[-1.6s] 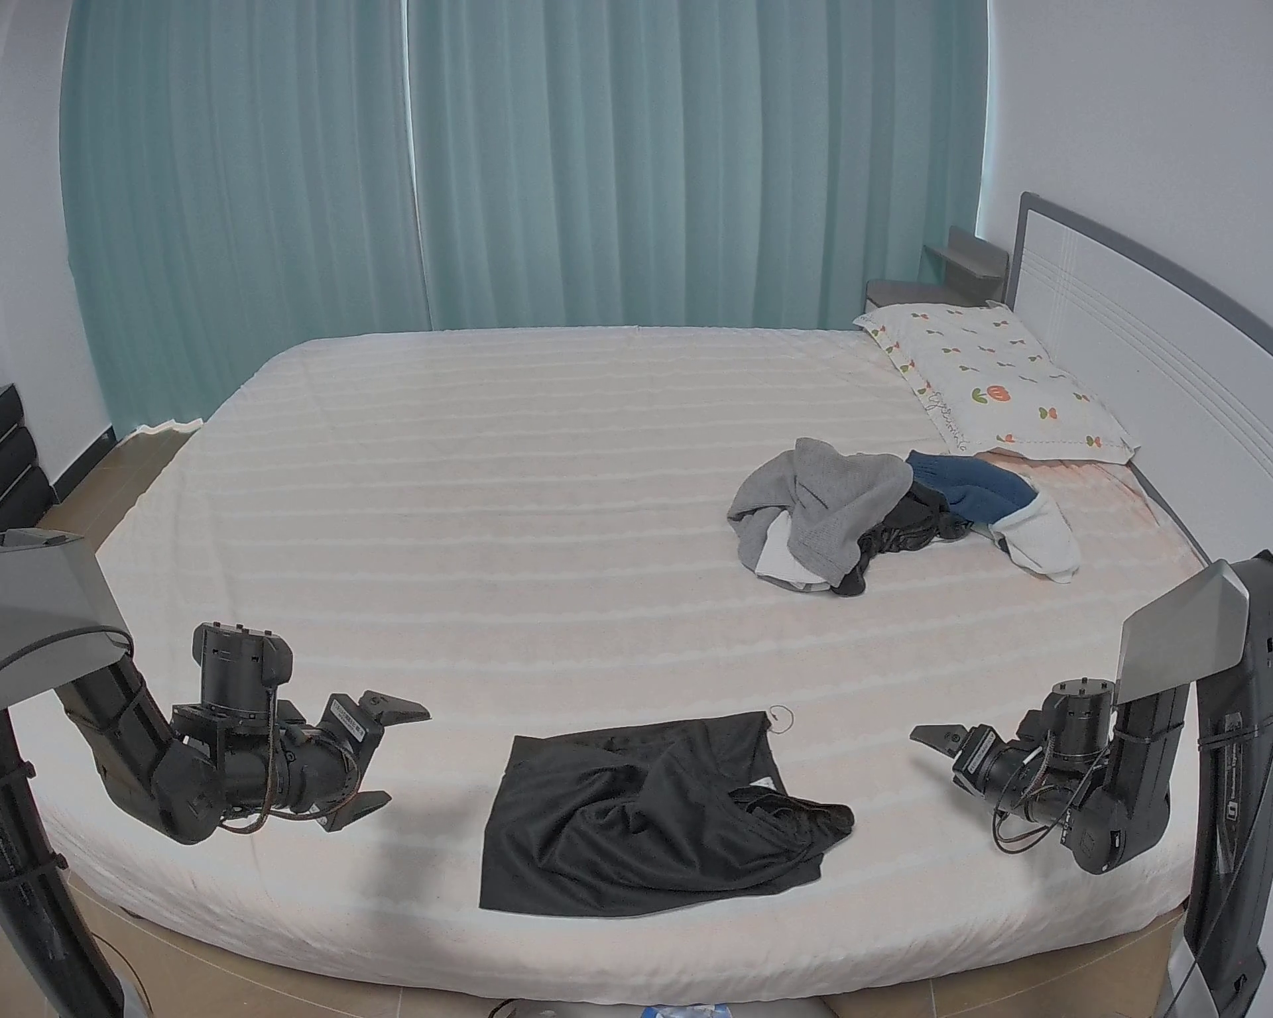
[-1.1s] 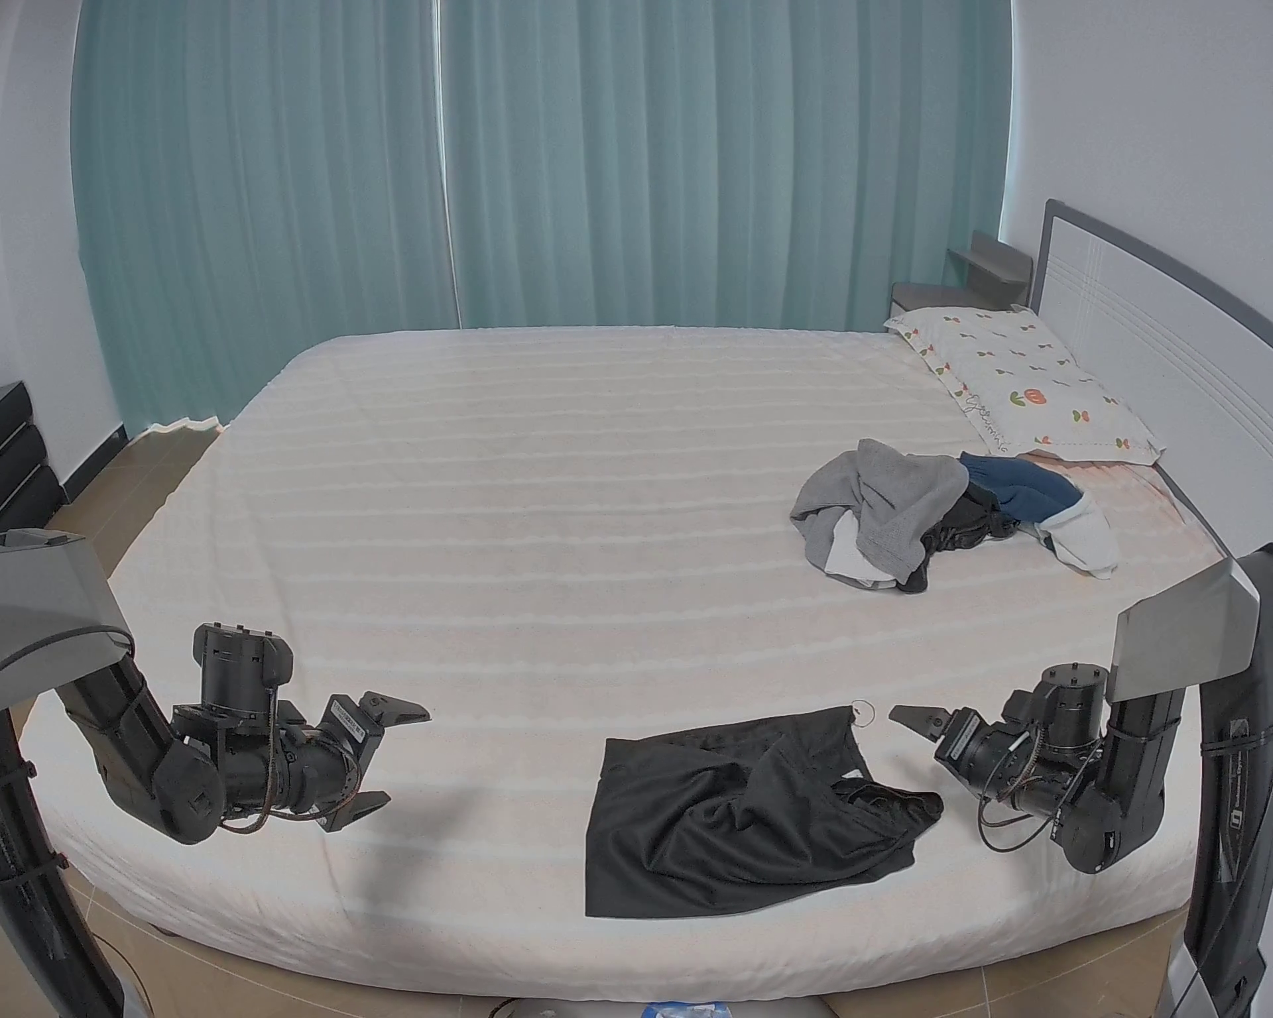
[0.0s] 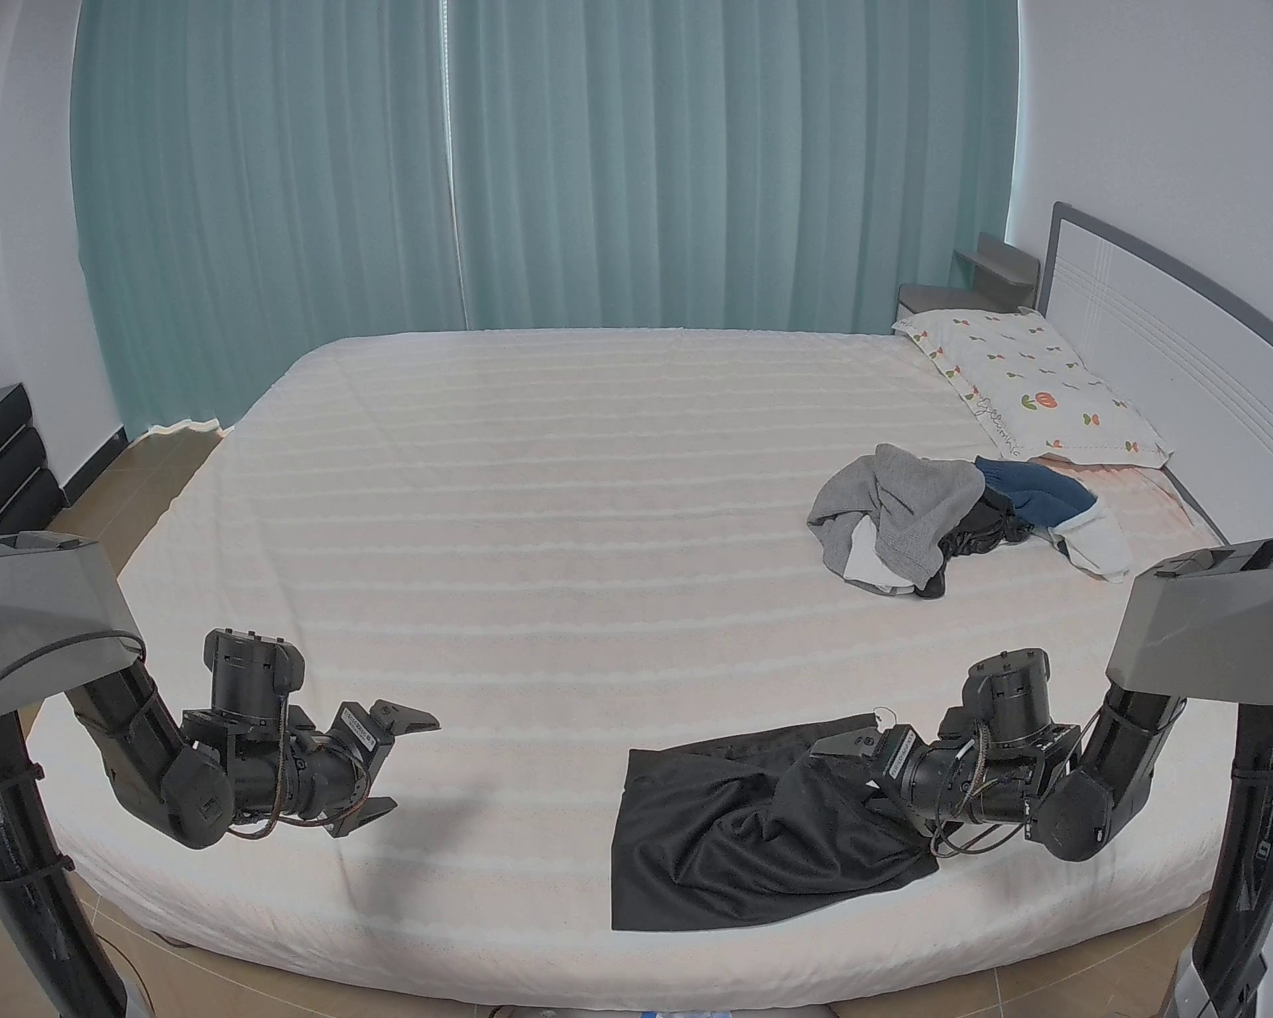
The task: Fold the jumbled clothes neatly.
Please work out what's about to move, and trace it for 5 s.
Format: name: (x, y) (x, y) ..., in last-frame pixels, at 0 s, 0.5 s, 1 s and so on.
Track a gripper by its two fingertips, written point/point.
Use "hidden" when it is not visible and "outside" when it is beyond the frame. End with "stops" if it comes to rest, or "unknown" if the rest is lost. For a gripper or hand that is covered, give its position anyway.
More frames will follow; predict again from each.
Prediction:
robot's right gripper: (820, 738)/(870, 793) (826, 727)/(879, 782) (849, 743)/(870, 764) (870, 737)/(872, 740) (835, 711)/(838, 713) (821, 732)/(825, 735) (790, 722)/(844, 758) (835, 772)/(841, 773) (902, 797)/(905, 797) (933, 829)/(936, 828) (954, 849)/(957, 847)

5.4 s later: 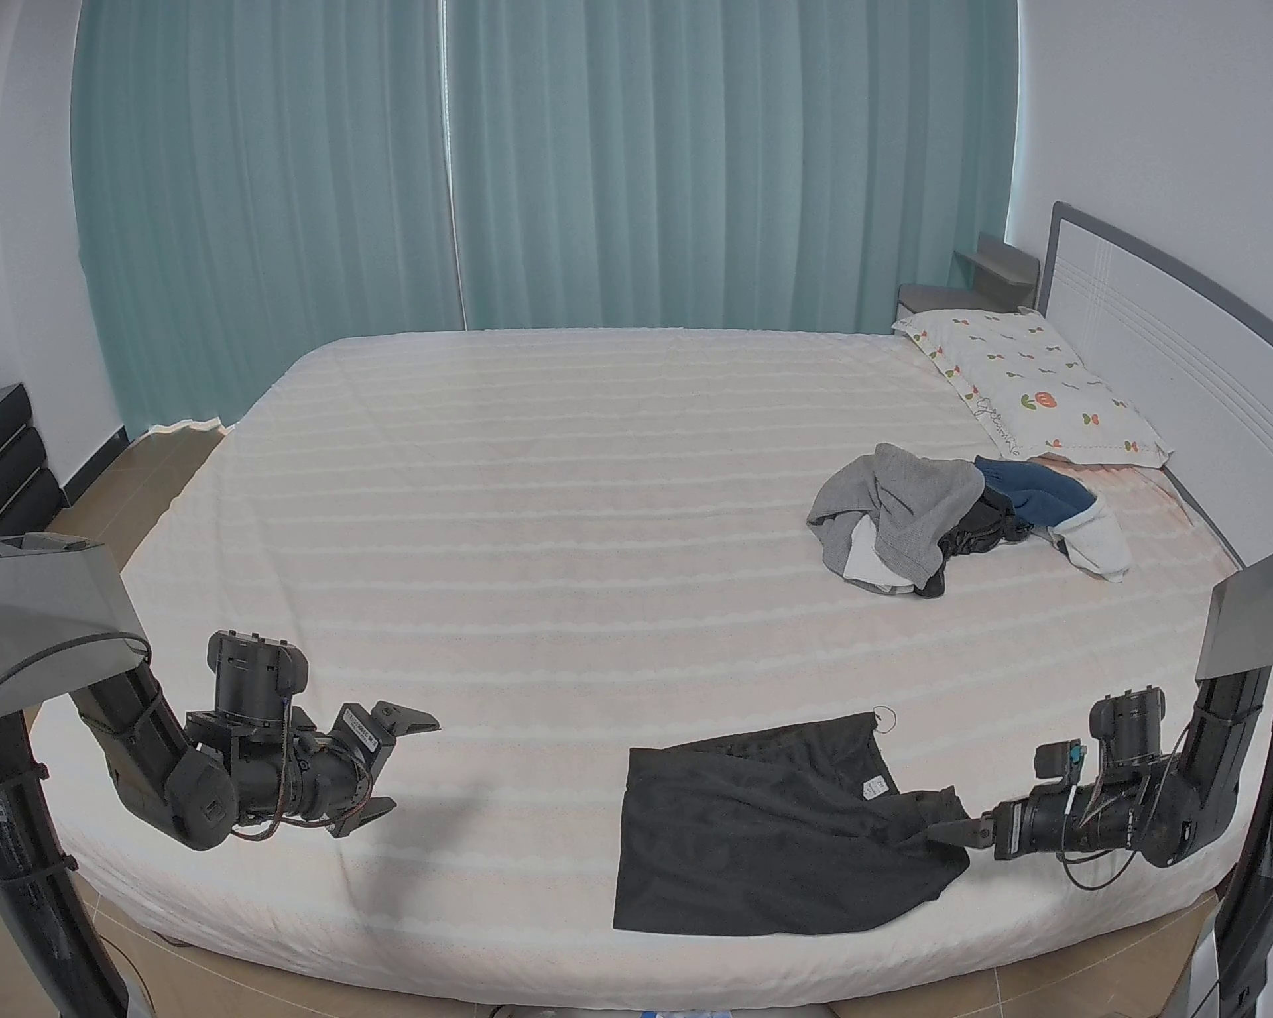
black shorts: (778, 831) (778, 831) (778, 831) (796, 821) (790, 821) (789, 822) (788, 823) (780, 823) (720, 829) (720, 817) (720, 805)
robot's left gripper: (394, 803)/(435, 727) (394, 803)/(435, 727) (394, 803)/(436, 727) (395, 801)/(436, 725) (395, 798)/(436, 721) (439, 742)/(487, 668) (490, 777)/(547, 708) (499, 802)/(558, 733) (499, 773)/(557, 705) (497, 762)/(561, 701) (521, 735)/(592, 687)
robot's right gripper: (934, 820)/(988, 808) (907, 795)/(962, 800) (900, 784)/(921, 790) (915, 684)/(917, 686) (902, 689)/(906, 692) (885, 671)/(923, 711) (883, 676)/(920, 718) (884, 676)/(921, 716) (880, 681)/(918, 721) (872, 686)/(911, 726) (868, 689)/(908, 728)

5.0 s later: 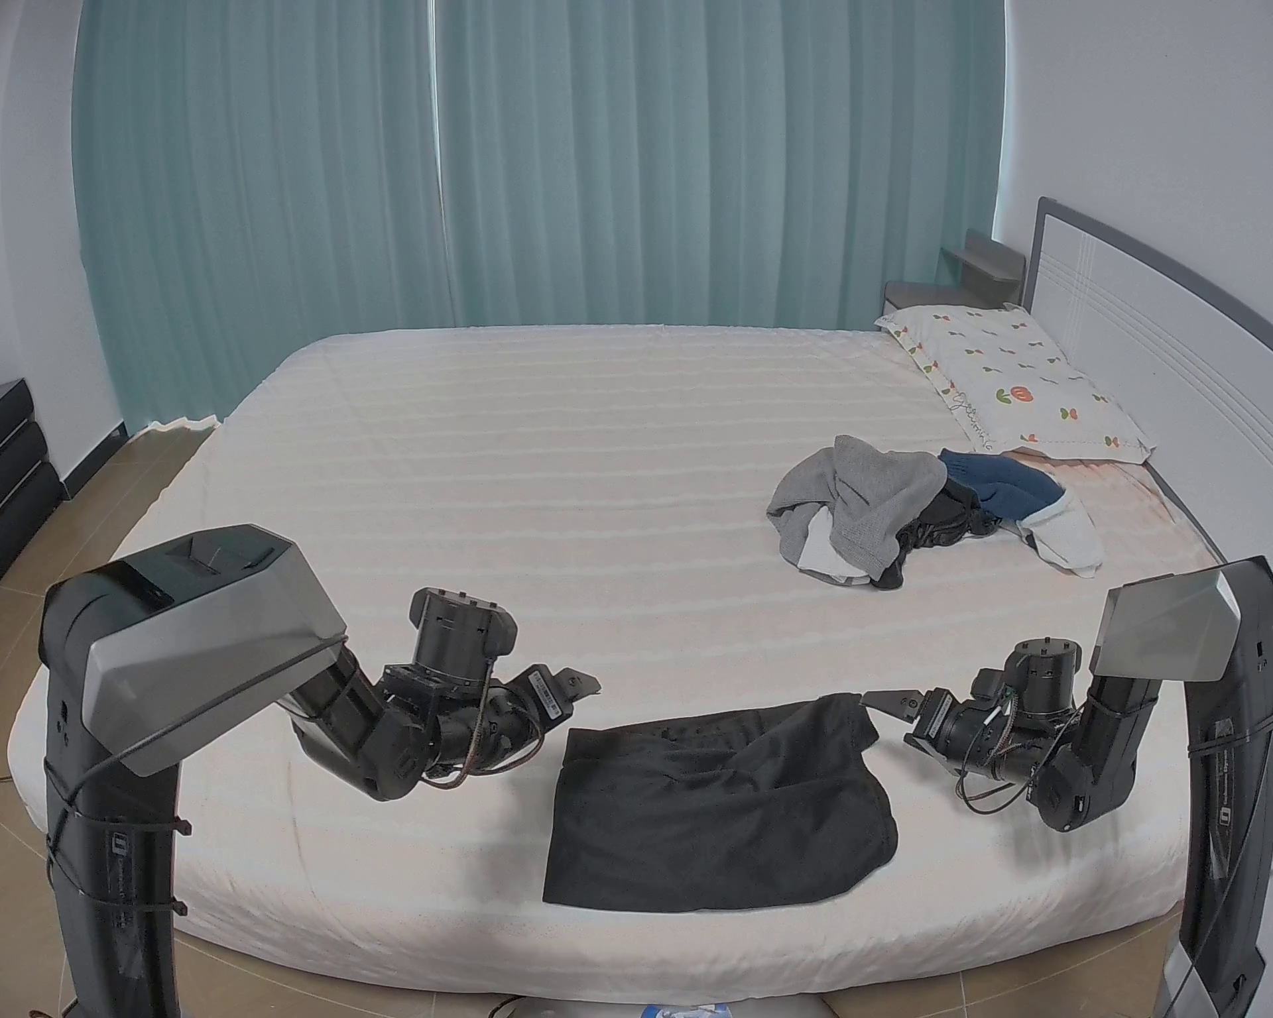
robot's left gripper: (521, 735)/(592, 687) (548, 741)/(622, 700) (558, 730)/(562, 728) (554, 724)/(573, 713) (551, 744)/(627, 705) (571, 727)/(580, 723) (540, 723)/(545, 721) (531, 724)/(535, 722) stops
robot's right gripper: (868, 689)/(908, 728) (866, 689)/(906, 728) (849, 685)/(894, 720) (818, 674)/(868, 707) (811, 677)/(858, 715) (813, 676)/(861, 714) (816, 677)/(863, 715) (812, 673)/(859, 711) (834, 685)/(837, 687) (851, 672)/(853, 675) (859, 668)/(861, 670)

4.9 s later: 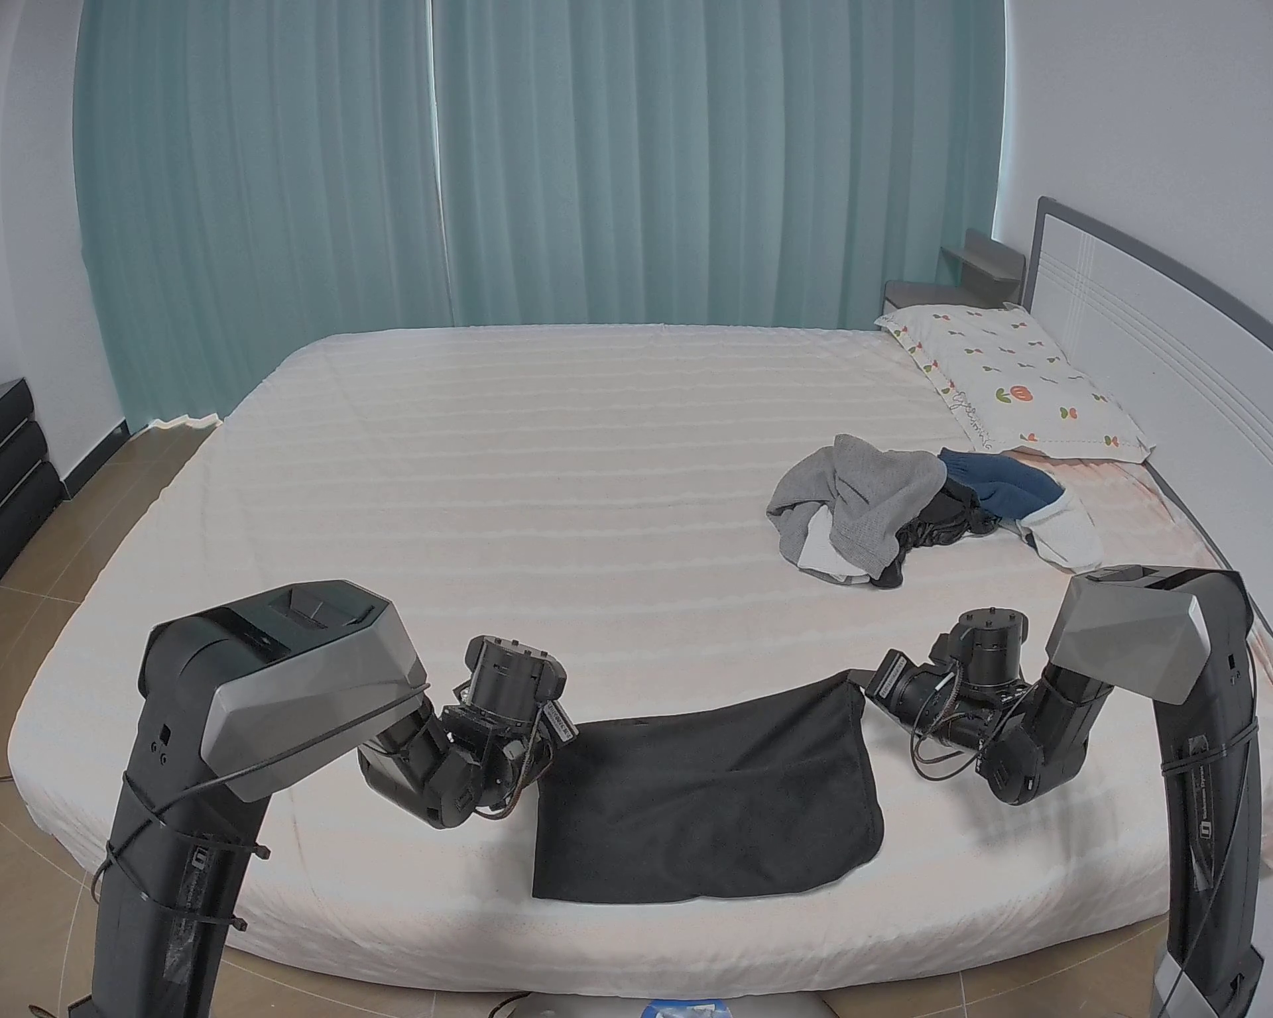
robot's left gripper: (529, 727)/(533, 725) (522, 731)/(540, 720) (494, 740)/(564, 693) (493, 737)/(562, 688) (493, 736)/(562, 688) (494, 736)/(562, 687) (513, 737)/(583, 691) (547, 736)/(600, 709) (551, 733)/(556, 731) (536, 733)/(540, 730) (532, 737)/(536, 734)
robot's right gripper: (858, 665)/(860, 668) (843, 667)/(872, 693) (829, 780)/(882, 791) (845, 837)/(882, 830) (889, 855)/(892, 854) (900, 855)/(906, 852) (865, 793)/(922, 791) (839, 714)/(895, 737) (821, 706)/(876, 729) (811, 691)/(868, 714) (801, 682)/(851, 707)

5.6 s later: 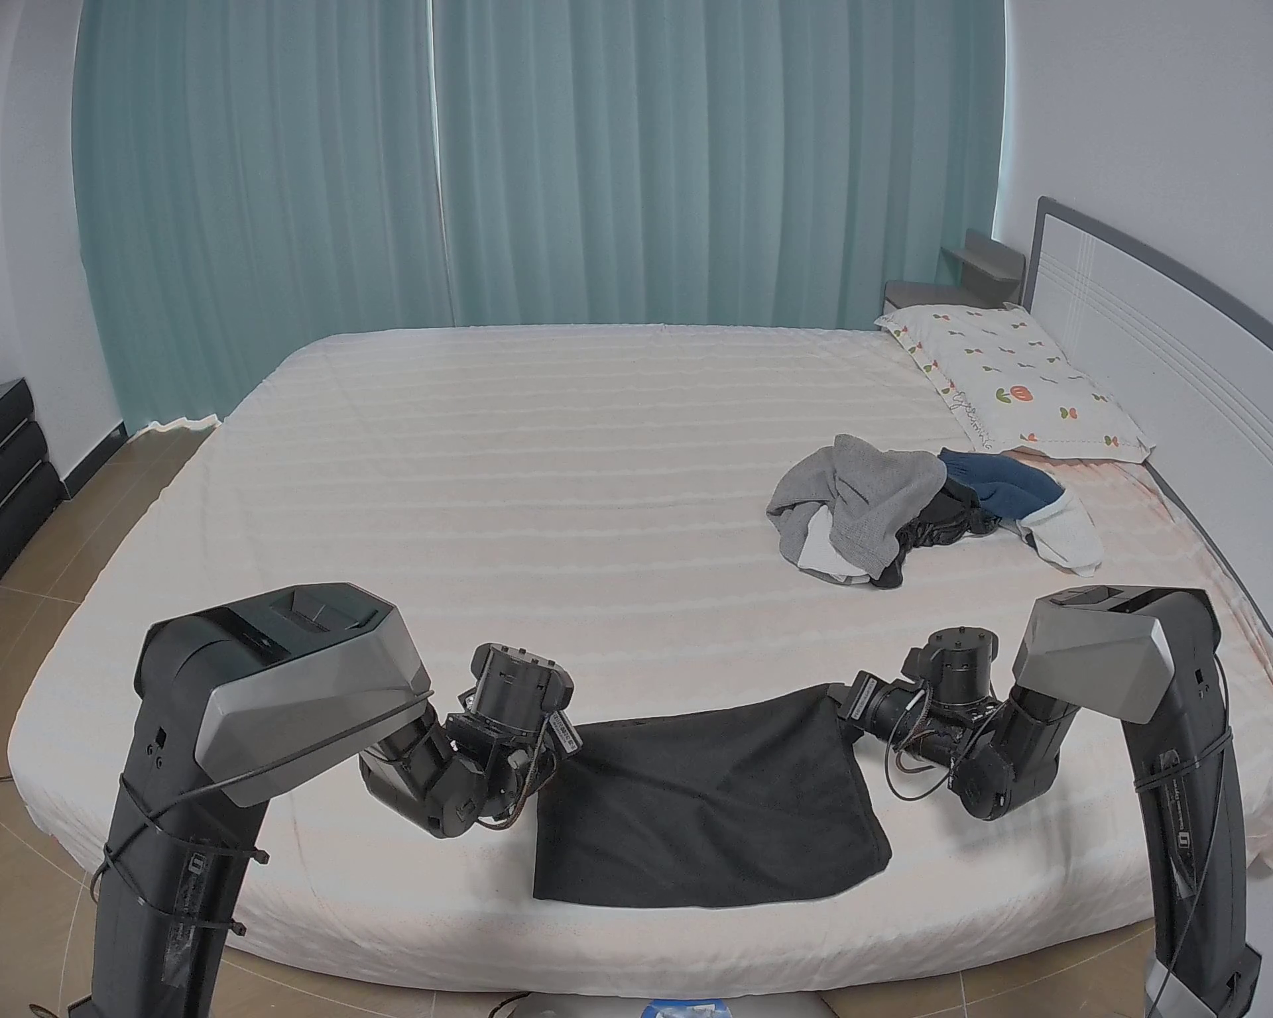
black shorts: (710, 801) (710, 795) (710, 799) (709, 772) (708, 745) stops
robot's left gripper: (532, 736)/(537, 733) (531, 733)/(535, 731) (497, 746)/(570, 702) (504, 738)/(574, 690) (505, 738)/(575, 690) (503, 737)/(573, 689) (507, 738)/(576, 690) (524, 747)/(600, 712) (539, 742)/(615, 710) (544, 740)/(616, 710) (567, 726)/(573, 724)
robot's right gripper: (835, 680)/(838, 682) (846, 669)/(848, 671) (830, 665)/(880, 699) (843, 731)/(889, 760) (832, 765)/(886, 779) (862, 786)/(865, 786) (854, 777)/(875, 779) (870, 699)/(919, 727) stops

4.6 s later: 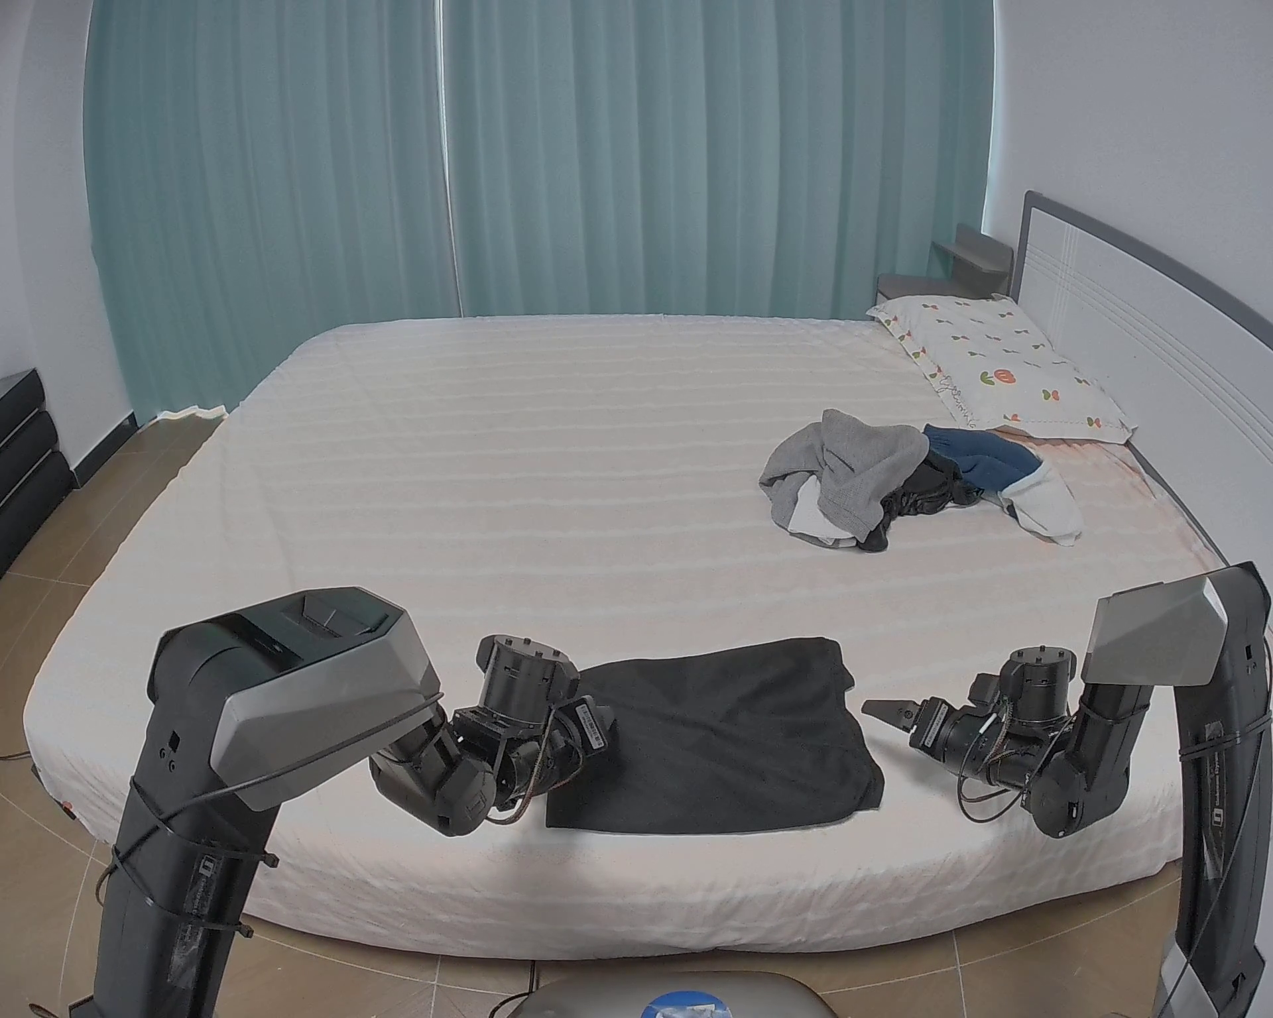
robot's left gripper: (553, 736)/(607, 714) (562, 728)/(567, 726) (558, 727)/(563, 724) (553, 726)/(559, 723) (551, 726)/(556, 723) (551, 726)/(556, 723) (551, 726)/(556, 723) (551, 728)/(556, 725) (551, 735)/(556, 732) (515, 756)/(590, 715) (501, 712)/(568, 656)
robot's right gripper: (868, 697)/(914, 728) (868, 697)/(913, 730) (869, 697)/(913, 730) (869, 697)/(913, 730) (868, 697)/(913, 730) (868, 697)/(913, 730) (868, 697)/(913, 730) (868, 697)/(913, 730) (868, 697)/(912, 730) (867, 697)/(912, 730) (874, 669)/(923, 703)

